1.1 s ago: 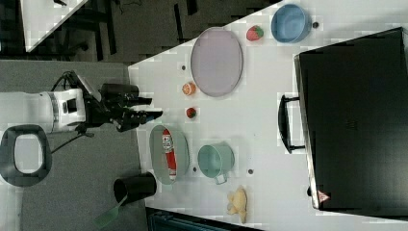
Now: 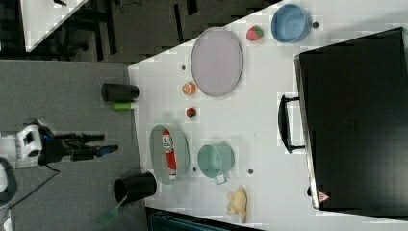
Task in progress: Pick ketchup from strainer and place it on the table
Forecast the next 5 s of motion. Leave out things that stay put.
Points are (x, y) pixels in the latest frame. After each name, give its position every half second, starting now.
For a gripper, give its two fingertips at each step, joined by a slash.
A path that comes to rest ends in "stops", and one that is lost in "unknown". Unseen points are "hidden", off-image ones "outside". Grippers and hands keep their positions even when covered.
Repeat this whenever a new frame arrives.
red ketchup bottle: (169, 153) (169, 153) (169, 153) (169, 153) (168, 153) (159, 154) (150, 155) (145, 153) (172, 136) (200, 120) (225, 106)
black robot gripper: (105, 137)/(118, 147) (114, 150)/(127, 155) (128, 157)/(140, 158) (147, 154)/(159, 155) (163, 152)/(173, 152) (154, 152)/(166, 152) (146, 152)/(158, 153) (142, 150)/(155, 151) (171, 134)/(183, 136) (199, 118)/(212, 121) (225, 104)/(239, 108)

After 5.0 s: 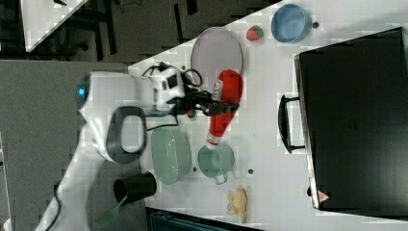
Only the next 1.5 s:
red ketchup bottle: (224, 105) (229, 117) (233, 129) (241, 134)
black robot gripper: (225, 103)/(238, 107) (228, 114)/(242, 117) (232, 125)/(245, 127) (228, 122)/(246, 129)

